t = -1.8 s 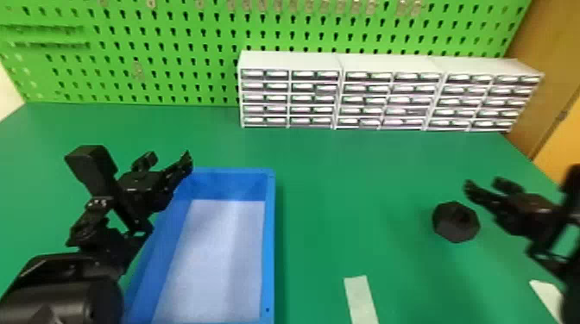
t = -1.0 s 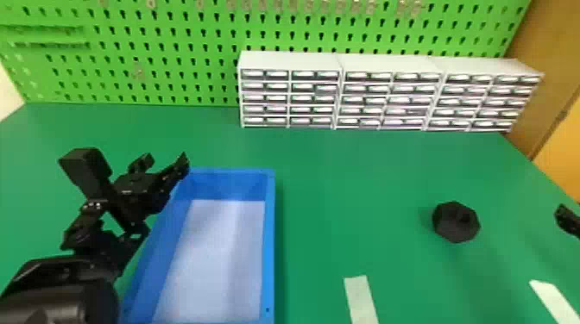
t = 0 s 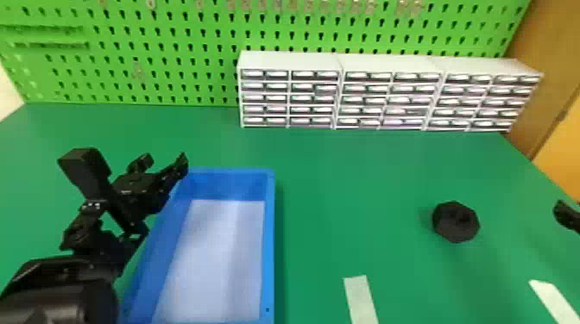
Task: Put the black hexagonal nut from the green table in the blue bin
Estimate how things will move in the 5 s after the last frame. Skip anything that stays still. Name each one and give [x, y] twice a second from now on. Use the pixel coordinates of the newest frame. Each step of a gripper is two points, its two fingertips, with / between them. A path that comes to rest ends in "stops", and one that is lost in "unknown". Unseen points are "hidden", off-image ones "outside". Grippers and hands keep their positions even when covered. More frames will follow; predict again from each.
robot's left gripper: [154, 155]/[184, 154] [156, 152]/[187, 152] [161, 151]/[191, 150] stops
robot's right gripper: [557, 201]/outside [547, 186]/outside [536, 181]/[570, 180] [507, 175]/[537, 175] [486, 177]/[516, 176] [465, 189]/[492, 187] [465, 198]/[492, 196] [471, 205]/[499, 204] [470, 207]/[497, 207] [468, 208]/[494, 208] [465, 211]/[491, 211]

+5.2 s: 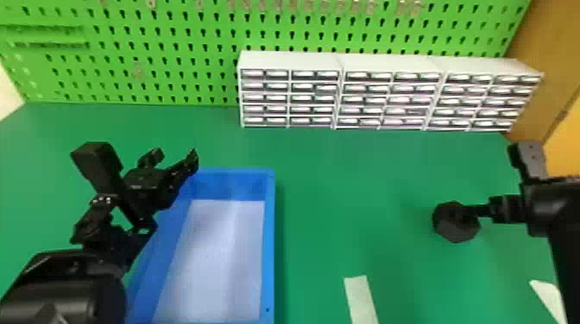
black hexagonal nut: [456, 222] [456, 222] [456, 222] [458, 224] [459, 228] [460, 228] [462, 227] [461, 227] [465, 210] [460, 154] [404, 109]
robot's right gripper: [466, 211]/[491, 210] [465, 215]/[490, 214] [465, 216]/[490, 215] [463, 219]/[488, 218] [462, 222]/[488, 222] [463, 223]/[486, 223] [466, 223]/[477, 222] [465, 221]/[476, 221] [469, 202]/[480, 201] [472, 140]/[485, 138] [407, 93]/[420, 89]

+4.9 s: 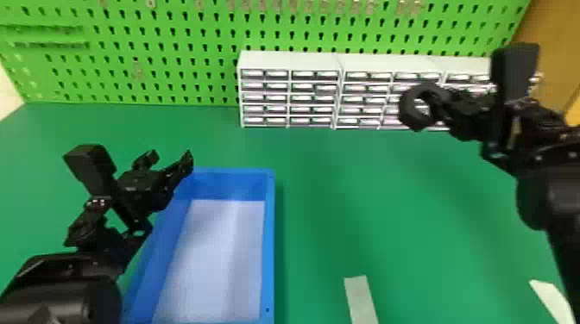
black hexagonal nut: [423, 106] [326, 120] [270, 158] [230, 186] [222, 191] [235, 216] [239, 226] stops
robot's left gripper: [160, 152]/[190, 152] [156, 149]/[187, 148] [155, 147]/[186, 147] [160, 146]/[190, 145] [164, 143]/[194, 143] [164, 142]/[195, 142] [161, 142]/[191, 142] [158, 142]/[189, 142] [154, 141]/[184, 140] [135, 138]/[166, 136] [115, 139]/[147, 136]
robot's right gripper: [427, 96]/[440, 92] [329, 111]/[340, 106] [266, 150]/[277, 143] [235, 173]/[246, 165] [226, 175]/[237, 167] [221, 182]/[245, 164] [237, 174]/[261, 158] [285, 153]/[309, 142] [365, 134]/[391, 130] [430, 146]/[458, 147] [475, 163]/[505, 166]

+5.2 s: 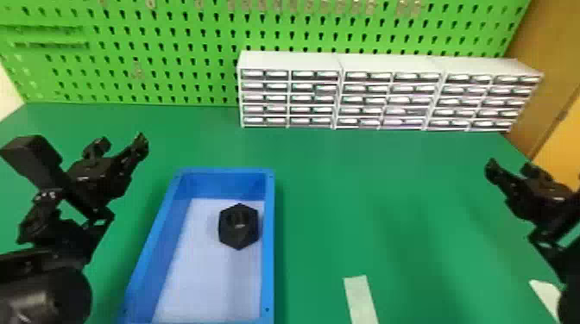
robot's left gripper: [110, 138]/[143, 134] [115, 137]/[148, 134] [117, 139]/[149, 136] [124, 140]/[156, 138] [124, 140]/[157, 137] stops
robot's right gripper: [491, 159]/[522, 163] [511, 161]/[545, 165] [502, 160]/[533, 164] [500, 156]/[531, 159] stops

